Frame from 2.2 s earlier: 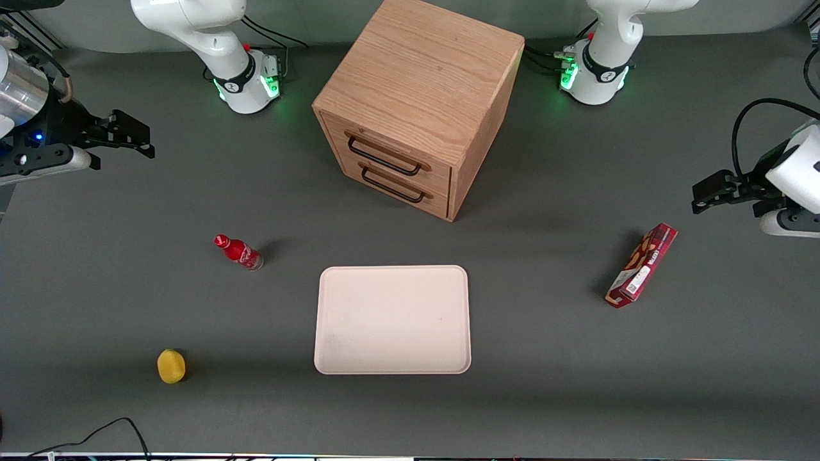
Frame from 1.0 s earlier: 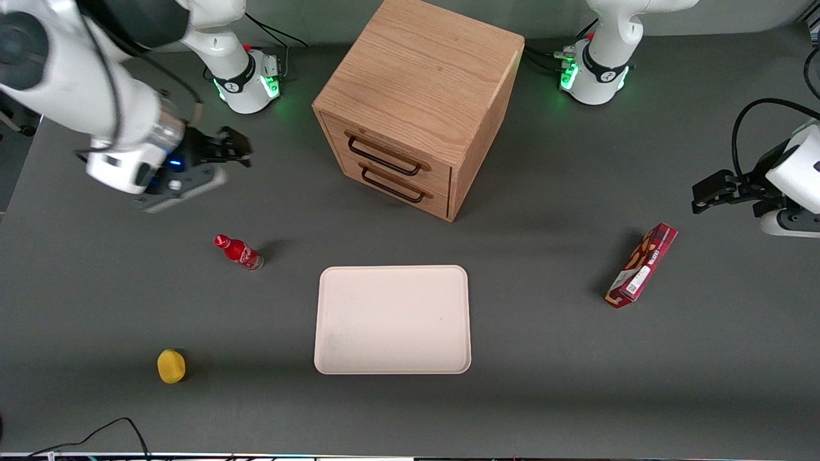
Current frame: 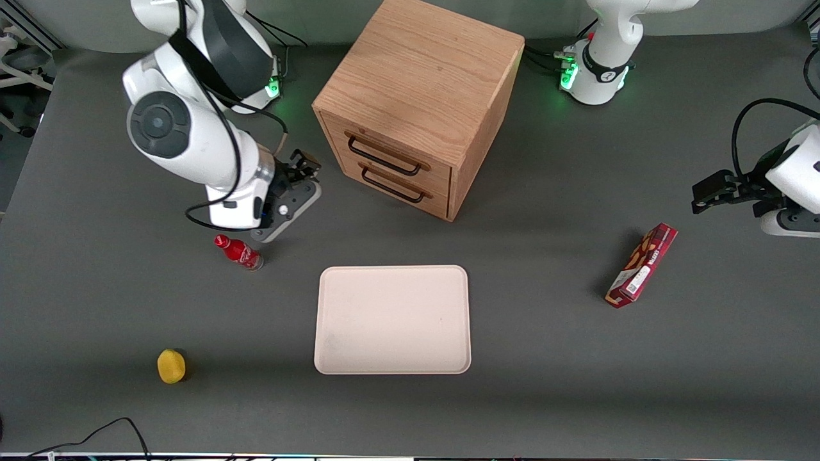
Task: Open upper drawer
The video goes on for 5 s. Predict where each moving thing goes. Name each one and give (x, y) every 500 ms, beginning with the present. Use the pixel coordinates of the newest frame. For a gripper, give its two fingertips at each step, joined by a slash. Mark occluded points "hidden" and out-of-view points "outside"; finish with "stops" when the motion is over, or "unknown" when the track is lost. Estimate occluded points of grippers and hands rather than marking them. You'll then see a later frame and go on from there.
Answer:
gripper: (281, 211)/(314, 181) (306, 214)/(336, 180) (345, 209)/(370, 172) (356, 214)/(376, 176) (366, 207)/(383, 169) (371, 199)/(387, 161) (370, 197)/(386, 160) (372, 199)/(387, 162) (375, 201)/(391, 165) (376, 204)/(392, 168) (372, 214)/(389, 179)

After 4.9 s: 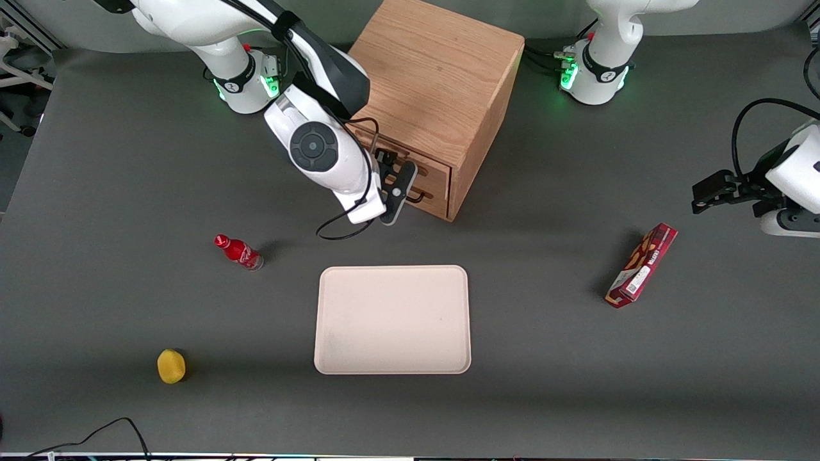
wooden upper drawer with black handle: (411, 109) (403, 124) (397, 135) (390, 146) (385, 156) (378, 170) (371, 184) (366, 191) (362, 198) stops
gripper: (375, 209)/(391, 174) (366, 222)/(384, 187) (358, 231)/(377, 196) (349, 244)/(368, 208) (344, 258)/(363, 221) (336, 272)/(355, 236) (322, 289)/(342, 252) (319, 296)/(339, 259) (311, 309)/(332, 272) (311, 309)/(332, 272) (306, 302)/(327, 264)

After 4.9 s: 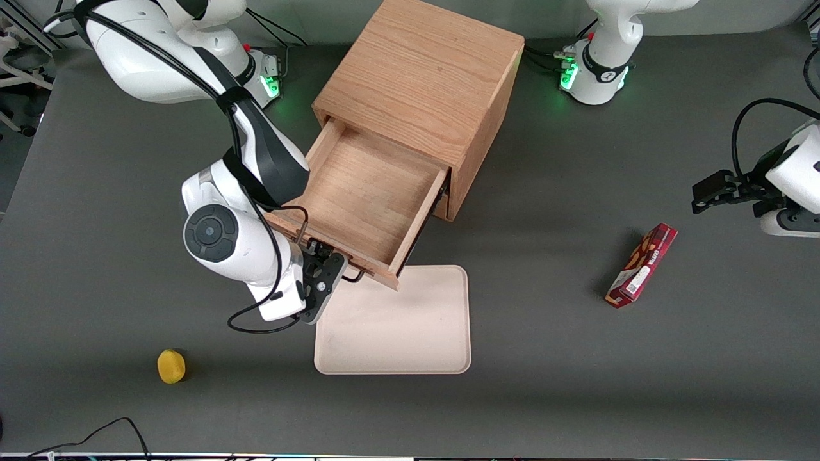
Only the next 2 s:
gripper: (308, 304)/(329, 266) (300, 295)/(321, 255) (257, 271)/(287, 230) (142, 229)/(186, 191) (69, 191)/(122, 163)

